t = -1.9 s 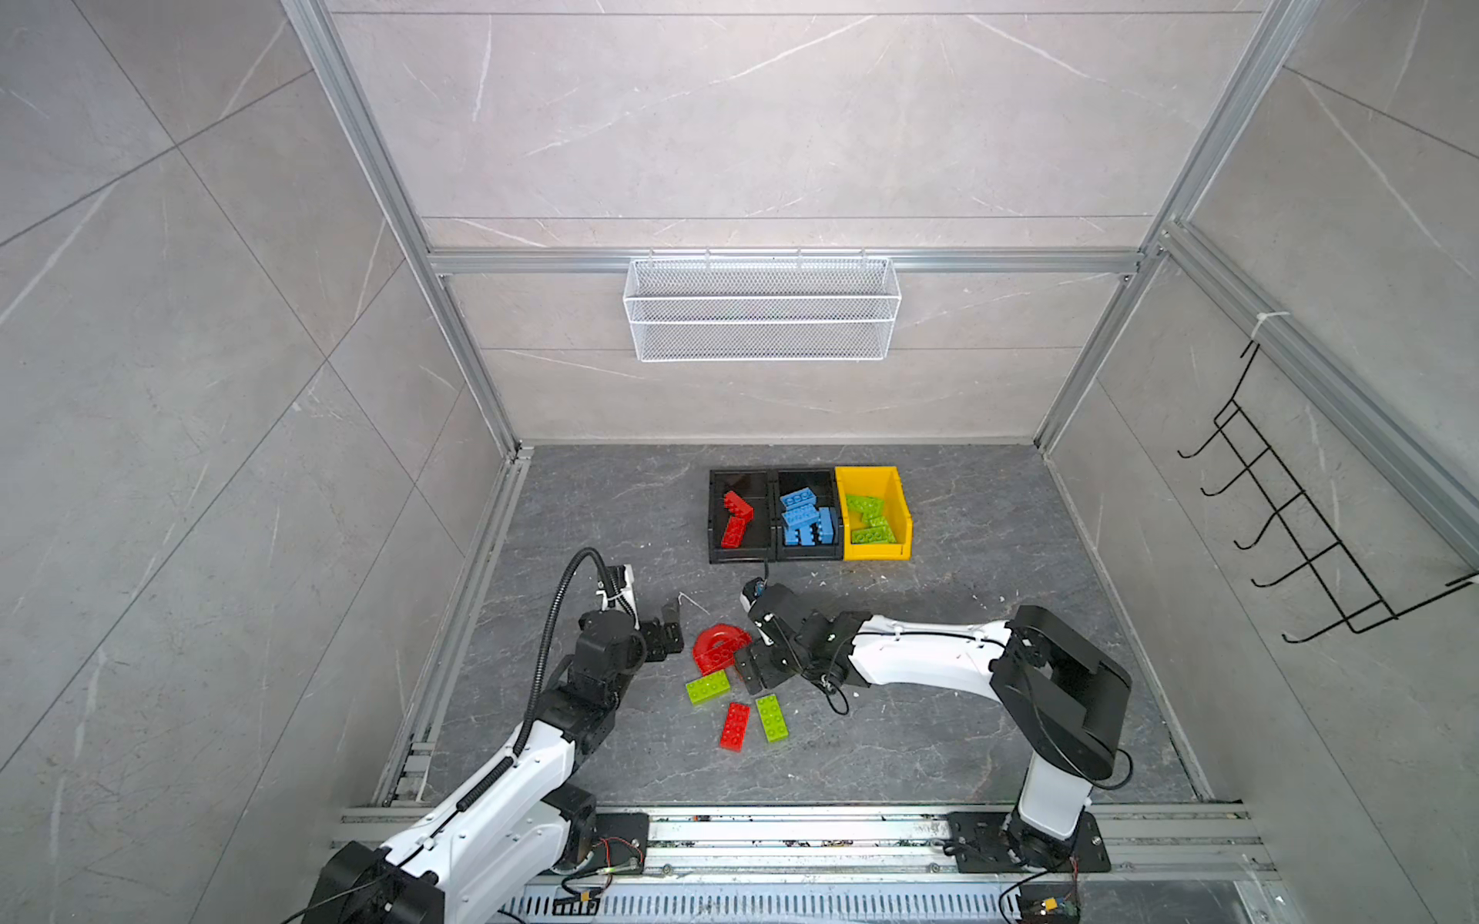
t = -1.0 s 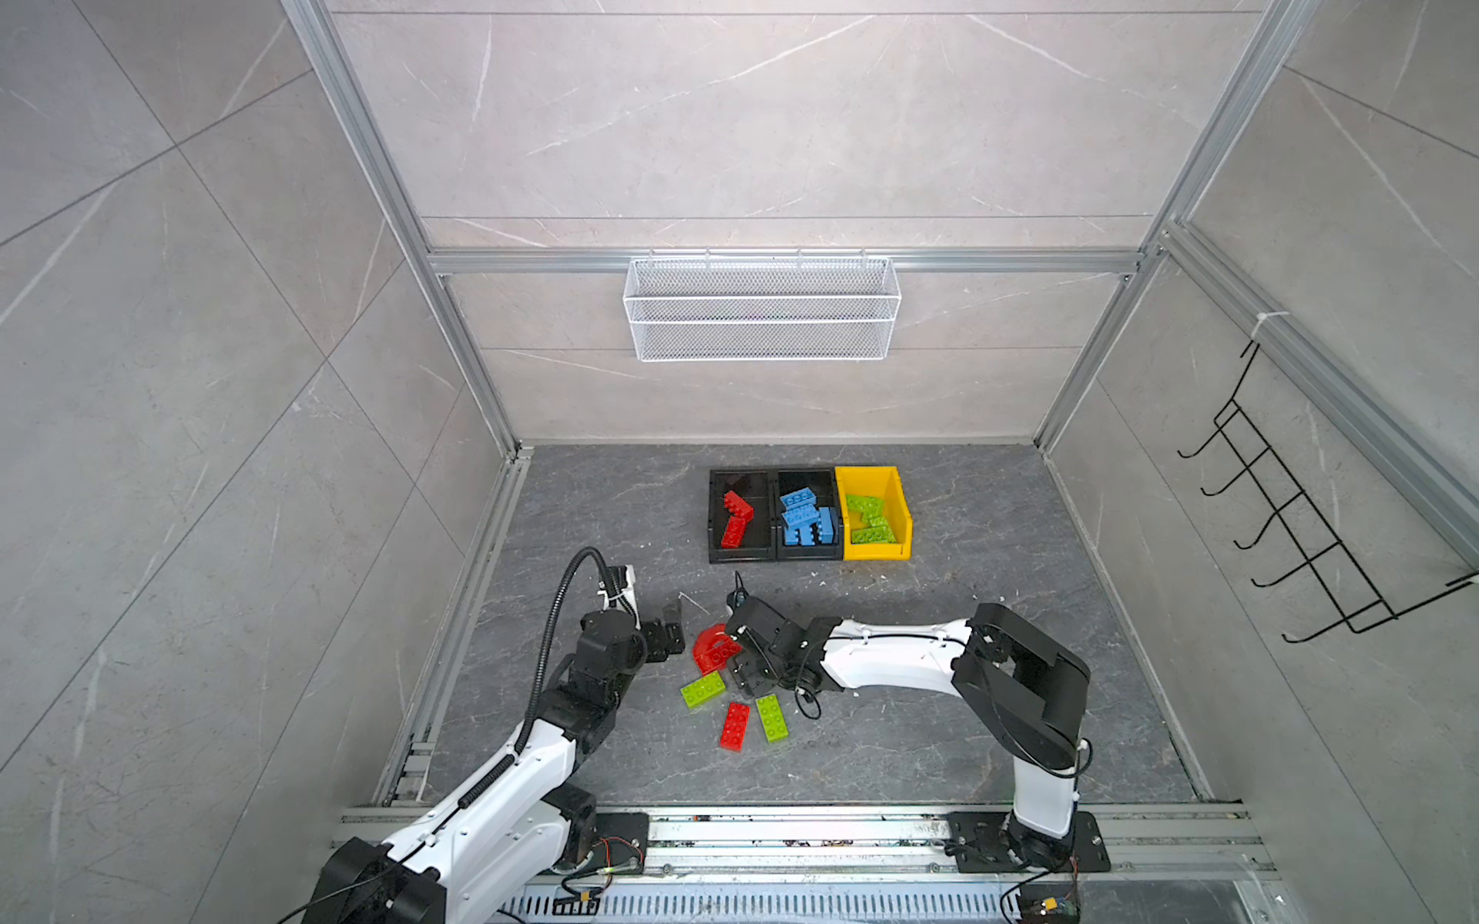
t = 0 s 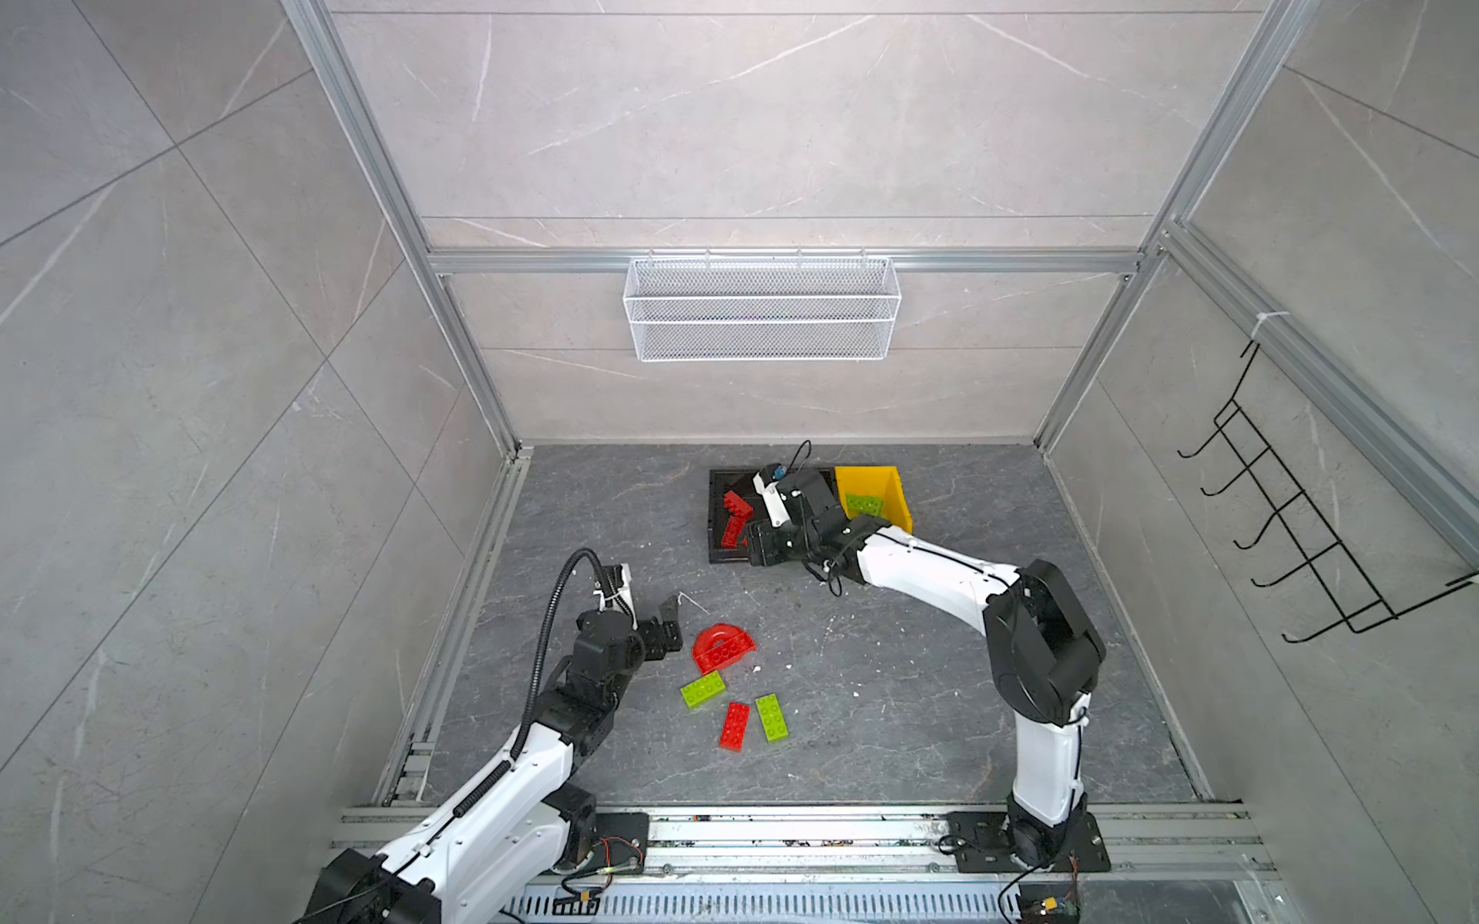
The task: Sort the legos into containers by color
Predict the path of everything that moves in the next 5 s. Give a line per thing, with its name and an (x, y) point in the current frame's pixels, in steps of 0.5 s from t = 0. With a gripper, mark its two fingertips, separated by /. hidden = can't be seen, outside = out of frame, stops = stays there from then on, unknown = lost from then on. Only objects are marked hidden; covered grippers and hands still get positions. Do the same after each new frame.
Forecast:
red arch lego piece: (721, 647) (721, 647) (721, 647) (721, 647) (721, 647) (721, 647) (746, 633) (758, 633) (760, 635) (762, 633) (766, 615)
right gripper: (746, 538)/(756, 559) (726, 497)/(735, 513) (723, 497)/(733, 522) (727, 561)/(744, 590) (723, 628)/(744, 658) (712, 647)/(730, 672) (742, 628)/(758, 651) (765, 608)/(781, 638) (750, 609)/(768, 636) (748, 615)/(763, 637) (754, 603)/(767, 623)

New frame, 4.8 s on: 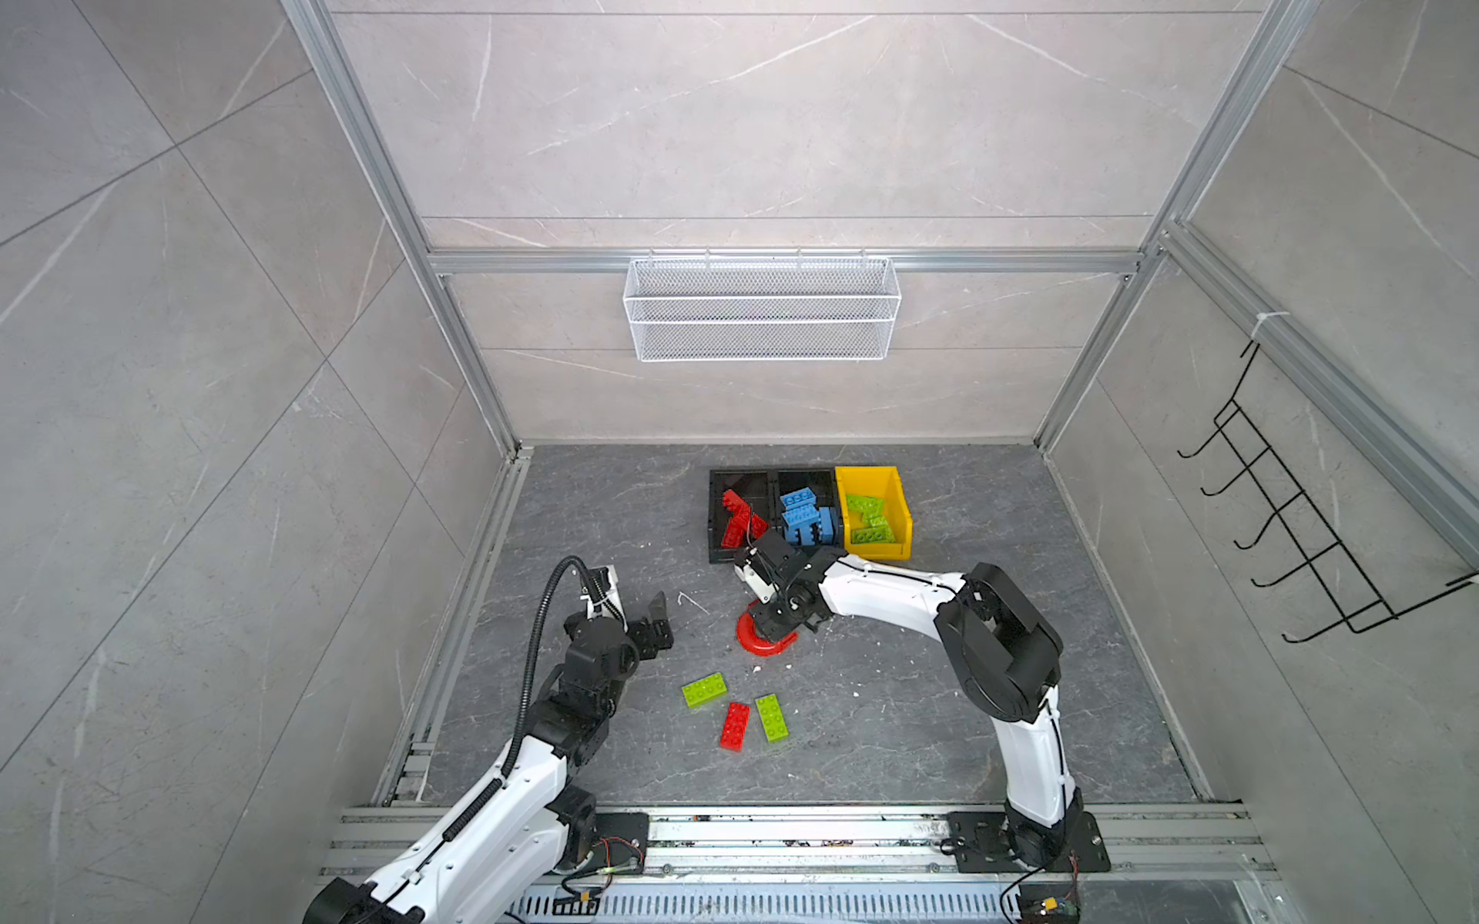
red arch lego piece: (765, 631) (767, 584) (747, 520) stops
long red lego brick: (735, 725) (735, 725) (735, 725) (735, 725) (735, 725) (735, 725) (735, 725) (735, 725) hidden (729, 698) (740, 617)
right gripper: (751, 617)/(765, 638) (759, 576)/(773, 593) (747, 509)/(758, 527) (733, 494)/(744, 518) (743, 539)/(759, 567) (753, 627)/(777, 657) (726, 732)/(751, 763) (709, 741)/(732, 772) (706, 738)/(726, 766) (720, 719)/(739, 744) (738, 639)/(753, 663)

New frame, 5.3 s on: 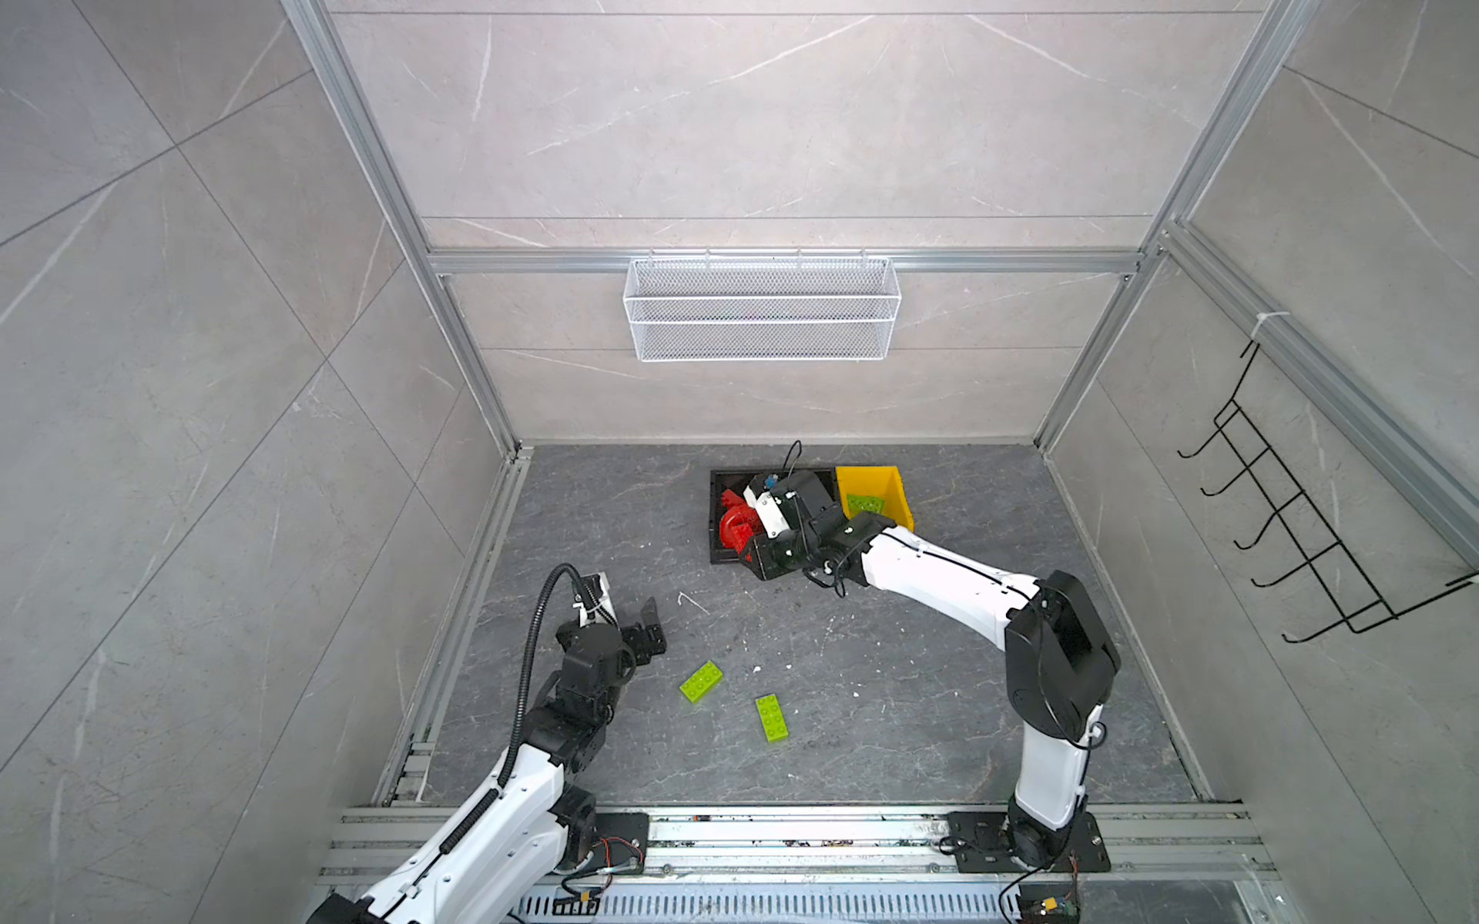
long red lego brick: (751, 536) (750, 497) stops
green lego brick: (772, 718) (772, 718) (772, 718) (772, 718) (772, 718) (772, 718) hidden hidden (786, 651) (838, 558) (883, 494)
left gripper: (649, 598)/(661, 628) (660, 602)/(668, 630) (663, 601)/(670, 629) (663, 599)/(670, 628) (663, 596)/(670, 626) (663, 596)/(670, 626) (663, 596)/(670, 626) (664, 598)/(671, 627) (666, 603)/(673, 631) (673, 603)/(679, 631) (679, 601)/(686, 628)
right gripper: (749, 554)/(763, 577) (746, 511)/(758, 532) (748, 555)/(763, 579) (754, 628)/(773, 656) (760, 702)/(783, 734) (753, 729)/(776, 762) (755, 738)/(775, 767) (764, 723)/(782, 747) (781, 672)/(800, 700) (832, 569)/(846, 593) (873, 494)/(885, 515)

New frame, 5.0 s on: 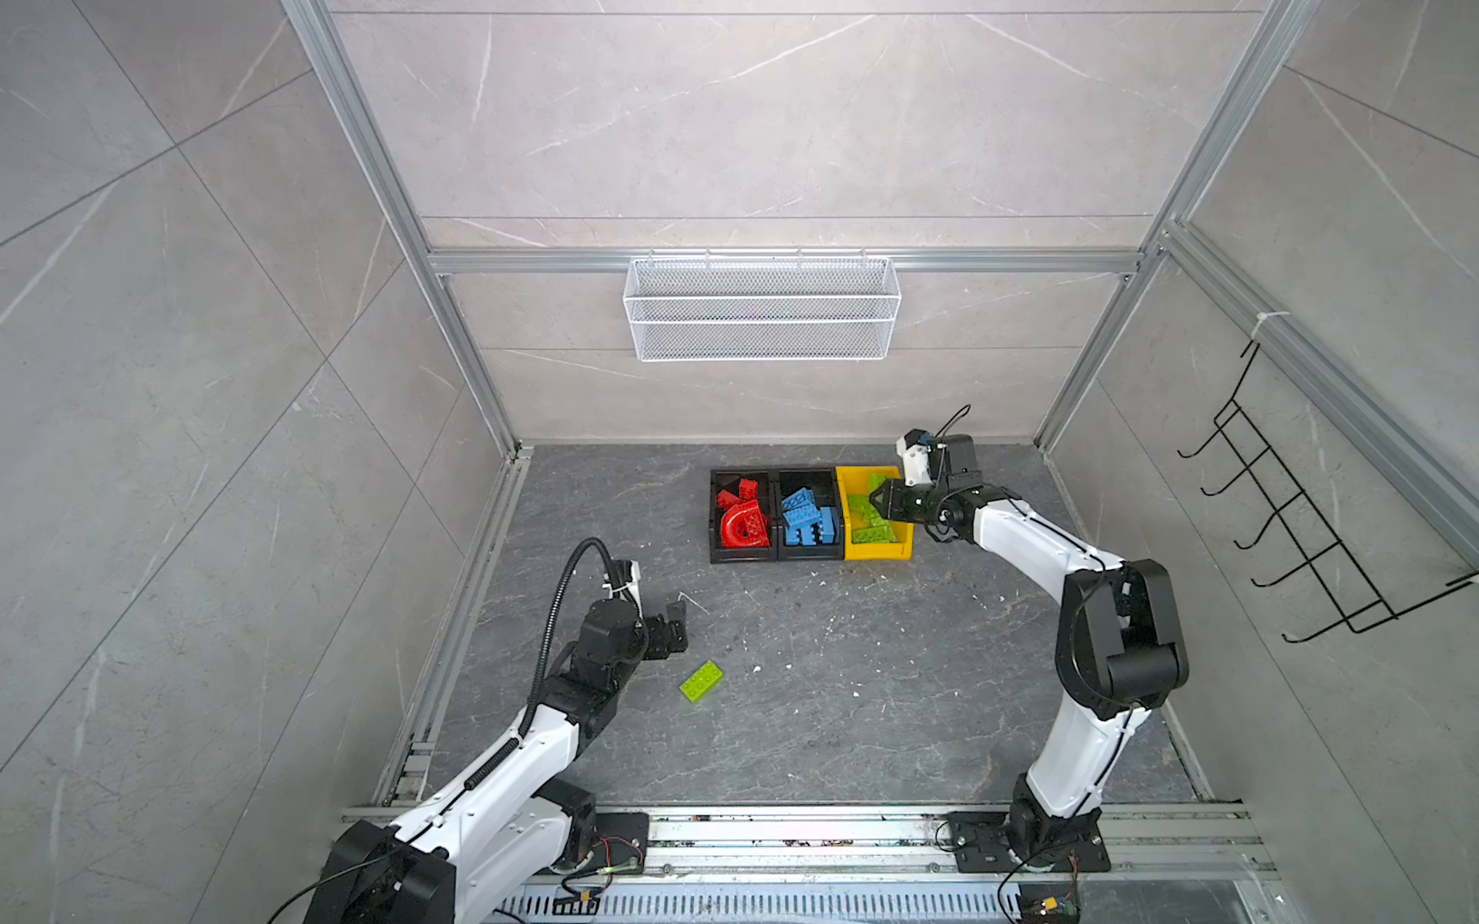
left gripper: (679, 601)/(686, 628) (681, 598)/(688, 628) (694, 642)/(709, 663) (711, 703)/(738, 712) (699, 717)/(755, 718) (693, 716)/(741, 716) (709, 707)/(739, 714) (720, 709)/(750, 715) (724, 704)/(752, 710) (762, 653)/(786, 651) (829, 563)/(846, 554)
right gripper: (873, 494)/(885, 515) (873, 500)/(888, 526) (875, 531)/(897, 565) (878, 571)/(908, 612) (876, 573)/(906, 612) (876, 571)/(906, 610) (877, 571)/(906, 610) (879, 571)/(905, 610) (880, 571)/(904, 612) (884, 568)/(906, 611) (892, 565)/(911, 610)

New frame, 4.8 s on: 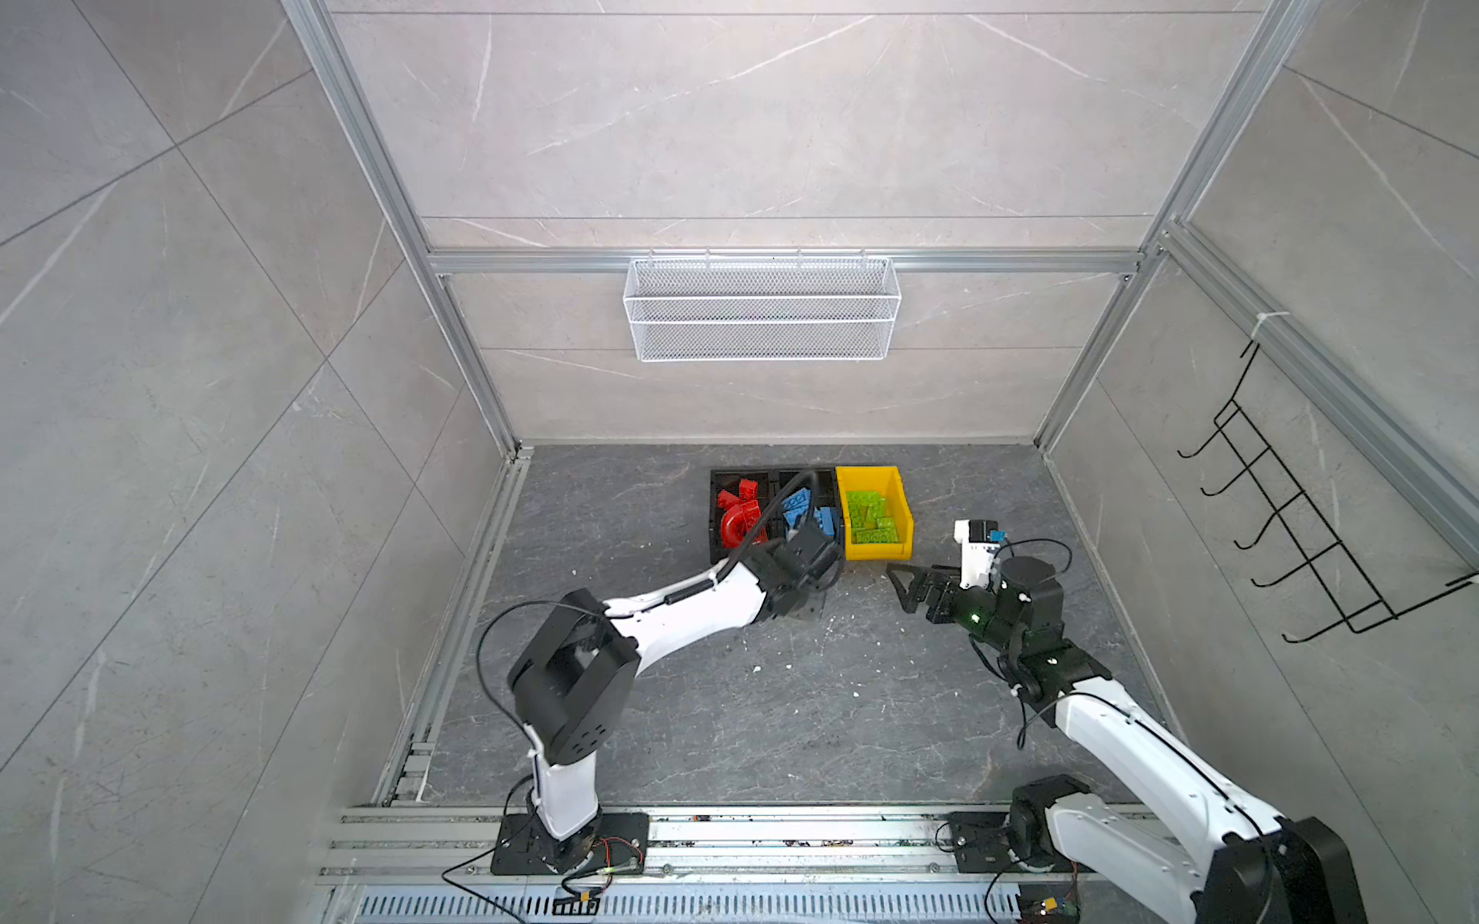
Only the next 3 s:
left gripper: (802, 596)/(820, 587) (860, 524)/(876, 517) (861, 530)/(886, 533) (742, 538)/(765, 527) (575, 575)/(596, 610) (587, 582)/(603, 614) (603, 580)/(615, 612)
right gripper: (887, 566)/(908, 610) (897, 564)/(915, 610) (892, 564)/(910, 612) (887, 571)/(906, 617) (954, 559)/(940, 603) stops

